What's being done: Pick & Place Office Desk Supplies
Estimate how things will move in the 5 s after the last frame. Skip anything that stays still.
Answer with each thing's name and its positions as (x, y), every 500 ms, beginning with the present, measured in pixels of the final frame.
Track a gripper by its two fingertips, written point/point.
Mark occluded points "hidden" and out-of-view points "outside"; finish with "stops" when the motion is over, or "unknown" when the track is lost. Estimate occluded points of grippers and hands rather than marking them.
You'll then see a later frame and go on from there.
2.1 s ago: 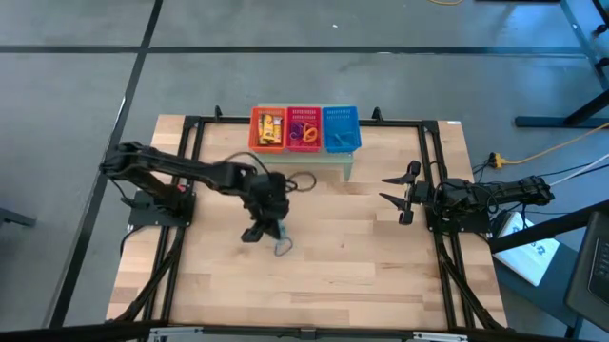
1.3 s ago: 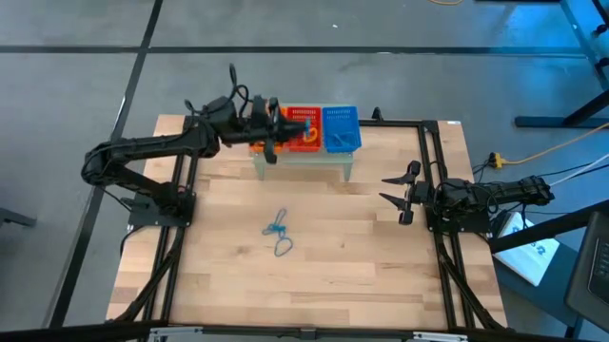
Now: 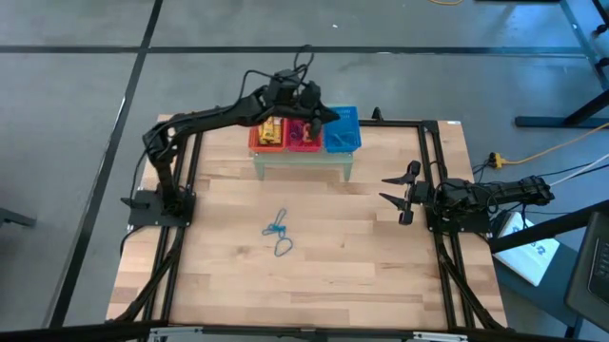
blue rubber band: (340, 119) (341, 124) (340, 130) (340, 136) stops
robot's left gripper: (340, 117)/(340, 117) (342, 121)/(342, 122) (341, 118)/(343, 125) (343, 123)/(344, 133) (294, 179)/(291, 193) (301, 223)/(298, 239) (310, 219)/(311, 237) (330, 207)/(332, 225) (300, 192)/(302, 208) (276, 180)/(277, 195) (272, 184)/(273, 198)

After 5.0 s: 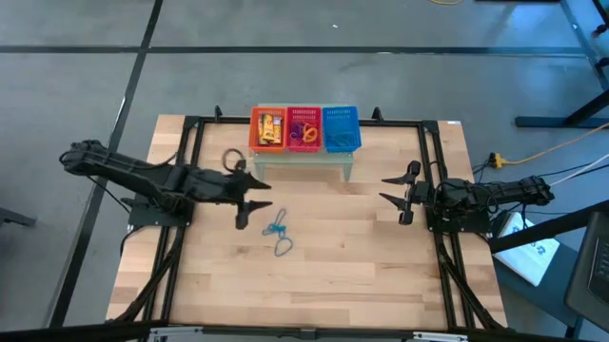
blue rubber band: (284, 247) (284, 247) hidden hidden hidden hidden hidden hidden (325, 221) (314, 187) (307, 147)
robot's left gripper: (272, 186)/(273, 200) (283, 218)/(282, 231) (286, 247)/(283, 259) (291, 250)/(290, 261) (299, 243)/(299, 254) (291, 244)/(293, 255) (292, 246)/(294, 252) (303, 250)/(303, 250) (331, 237)/(331, 237) (319, 191)/(319, 191) (305, 147)/(305, 147)

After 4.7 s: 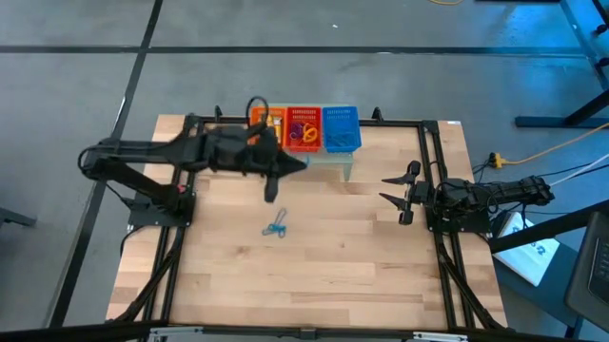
blue rubber band: (306, 163) (307, 137) (326, 128) (343, 119) (342, 121) (343, 133) stops
robot's left gripper: (308, 167)/(308, 167) (308, 143)/(308, 143) (325, 131)/(325, 131) (346, 116)/(346, 117) (341, 116)/(341, 117) (343, 116)/(345, 123) (321, 79)/(323, 90) (251, 96)/(256, 110) (211, 106)/(213, 121) (228, 138)/(230, 150) (226, 148)/(227, 158)

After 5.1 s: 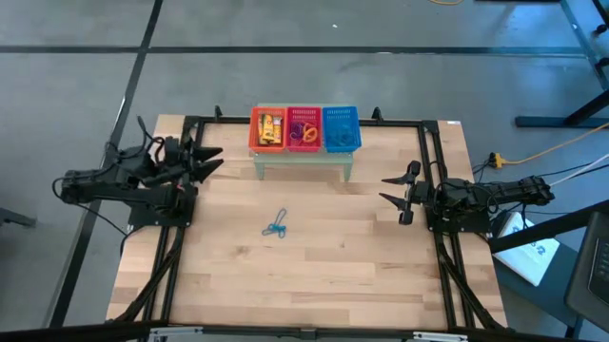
blue rubber band: (273, 230) (273, 230) (273, 230) (273, 230) (273, 230) (273, 230) (273, 232) (274, 234) (274, 236) (282, 231) (274, 183)
robot's left gripper: (227, 150)/(228, 160) (237, 171)/(238, 179) (245, 198)/(246, 206) (255, 204)/(257, 213) (256, 214)/(258, 223) (261, 222)/(264, 232) (264, 227)/(268, 236) (270, 231)/(274, 238) (269, 245)/(269, 245) (277, 251)/(277, 251) (265, 192)/(265, 193)

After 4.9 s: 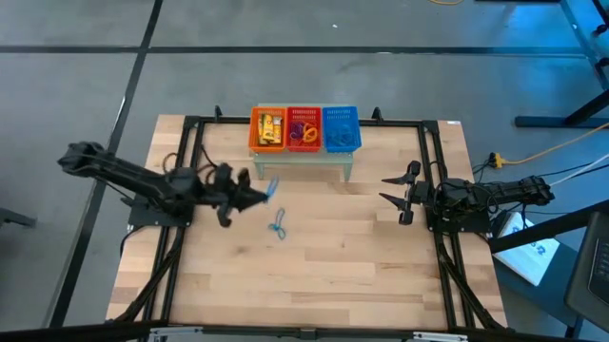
blue rubber band: (271, 190) (287, 157) (309, 129) (337, 120) (342, 124) (342, 135) stops
robot's left gripper: (269, 203)/(269, 203) (267, 160)/(267, 160) (306, 137)/(306, 137) (337, 126)/(337, 126) (342, 130)/(342, 131) (342, 125)/(342, 132) (294, 100)/(294, 110) (229, 132)/(227, 143) (242, 135)/(241, 146) (223, 130)/(222, 138) (187, 128)/(187, 136)

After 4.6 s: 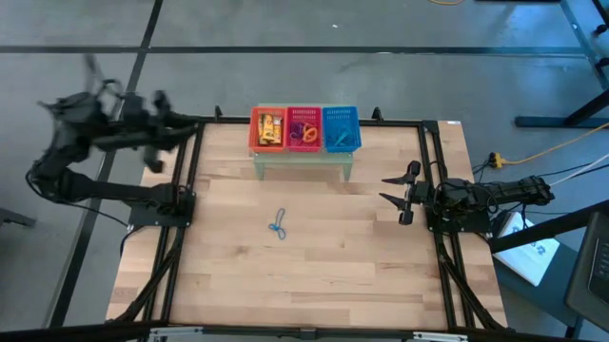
robot's left gripper: (208, 123)/(207, 131) (194, 136)/(193, 144) (209, 157)/(208, 164) (207, 166)/(206, 173) (206, 160)/(206, 168) (221, 165)/(220, 172) (236, 187)/(236, 193) (241, 197)/(240, 204) (251, 206)/(249, 215) (263, 217)/(260, 226) (270, 224)/(268, 234)

